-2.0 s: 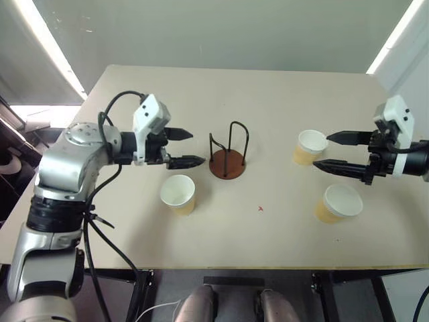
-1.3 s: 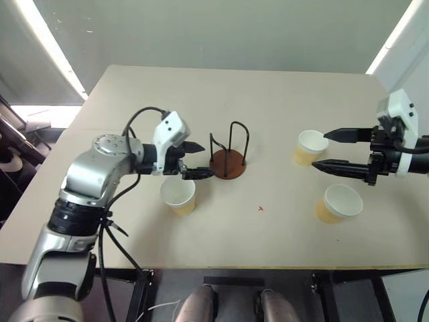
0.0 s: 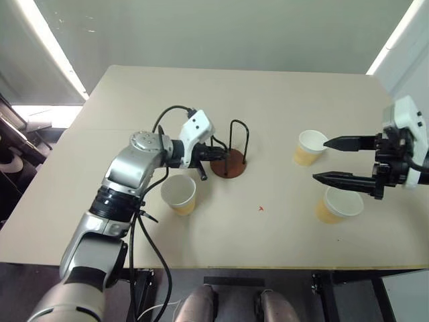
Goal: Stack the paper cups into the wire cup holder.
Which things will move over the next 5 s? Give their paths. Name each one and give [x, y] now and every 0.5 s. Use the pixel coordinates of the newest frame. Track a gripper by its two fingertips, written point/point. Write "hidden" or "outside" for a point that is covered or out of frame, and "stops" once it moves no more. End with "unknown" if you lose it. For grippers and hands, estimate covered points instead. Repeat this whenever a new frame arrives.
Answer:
wire cup holder with wooden base: [229, 152] [243, 162] [265, 184] [272, 190] stops
yellow and white paper cup: [310, 148] [310, 148] [310, 148] [310, 148] [310, 148] [310, 148] [310, 148] [310, 148] [311, 144] [312, 135] [287, 134]
left gripper: [226, 151]/[227, 155] [239, 160]/[241, 164] [259, 180]/[260, 186] [267, 188]/[269, 195] [259, 182]/[259, 213] [244, 151]/[245, 182] [214, 123]/[223, 152] [213, 126]/[221, 155] [212, 128]/[220, 157] [212, 133]/[219, 161] [217, 138]/[222, 167]
right gripper: [323, 144]/[312, 176] [328, 145]/[317, 180] [340, 166]/[334, 205] [340, 171]/[336, 211] [340, 172]/[335, 212] [339, 160]/[331, 197] [343, 124]/[331, 155] [318, 132]/[314, 161] [311, 137]/[309, 159] [313, 135]/[310, 143] [290, 140]/[287, 149]

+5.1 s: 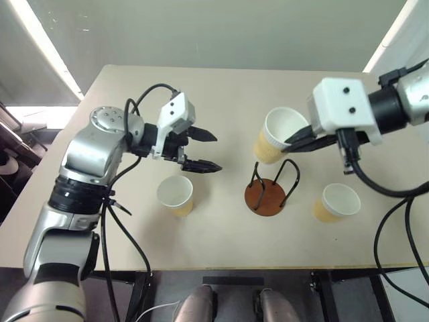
yellow and white paper cup: [280, 135] [285, 156] [276, 172] [269, 184] stops
yellow and white paper cup: [178, 195] [178, 195] [178, 195] [178, 195] [176, 196] [174, 196] [175, 193] [176, 190] [205, 156] [248, 127] [276, 145]
left gripper: [218, 140]/[223, 168] [218, 138]/[223, 167] [205, 140]/[208, 172] [188, 141]/[188, 177] [176, 165]/[170, 202] [168, 186]/[157, 220] [172, 190]/[165, 209] [176, 194]/[174, 199] [204, 163]/[204, 170] [244, 129]/[246, 140] [270, 145]/[271, 157]
right gripper: [284, 142]/[281, 151] [290, 164]/[288, 172] [287, 147]/[288, 171] [292, 123]/[293, 163] [296, 126]/[300, 167] [299, 129]/[306, 170] [299, 132]/[306, 173] [300, 134]/[306, 175] [308, 140]/[314, 181] [318, 148]/[322, 188] [330, 152]/[331, 193]

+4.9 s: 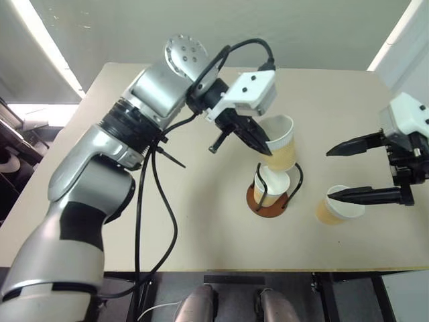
wire cup holder with wooden base: [272, 190] [272, 190] [269, 190] [265, 189] [263, 185] [263, 184] [263, 183] [263, 183] [261, 182] [260, 182] [258, 182]
yellow and white paper cup: [271, 185] [271, 185] [268, 186] [265, 183] [264, 180] [265, 178] [264, 178] [264, 178] [262, 178] [260, 178] [258, 178]
yellow and white paper cup: [277, 142] [273, 154] [272, 159] [269, 160] [267, 160] [267, 162] [265, 173] [265, 173] [263, 172] [261, 172] [259, 172]
yellow and white paper cup: [342, 205] [342, 205] [342, 205] [342, 205] [342, 205] [342, 205] [342, 205] [342, 205] [340, 203] [338, 202] [323, 152]
left gripper: [271, 143]/[272, 155] [267, 154]/[267, 166] [266, 160]/[265, 170] [263, 161]/[262, 171] [263, 161]/[261, 171] [269, 157]/[264, 171] [287, 135]/[266, 168] [255, 108]/[245, 144] [243, 108]/[238, 144] [232, 115]/[230, 150] [209, 122]/[210, 155]
right gripper: [326, 154]/[327, 195] [347, 142]/[345, 185] [349, 141]/[345, 184] [349, 141]/[344, 184] [347, 142]/[343, 184] [347, 143]/[343, 186] [346, 152]/[342, 193] [333, 182]/[330, 222] [343, 197]/[343, 233] [332, 205]/[330, 216] [323, 160]/[320, 169]

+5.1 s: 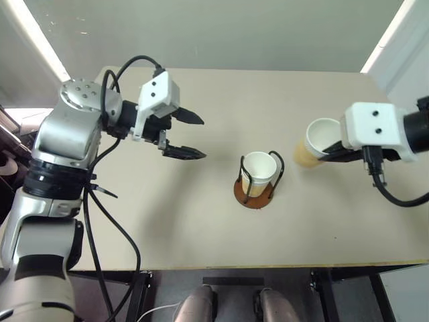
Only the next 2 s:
yellow and white paper cup: [320, 142] [295, 142] [268, 148] [261, 156] [259, 170]
right gripper: [322, 152]/[318, 160] [297, 151]/[294, 159] [271, 157]/[270, 164] [267, 164]/[266, 172] [257, 140]/[267, 180]

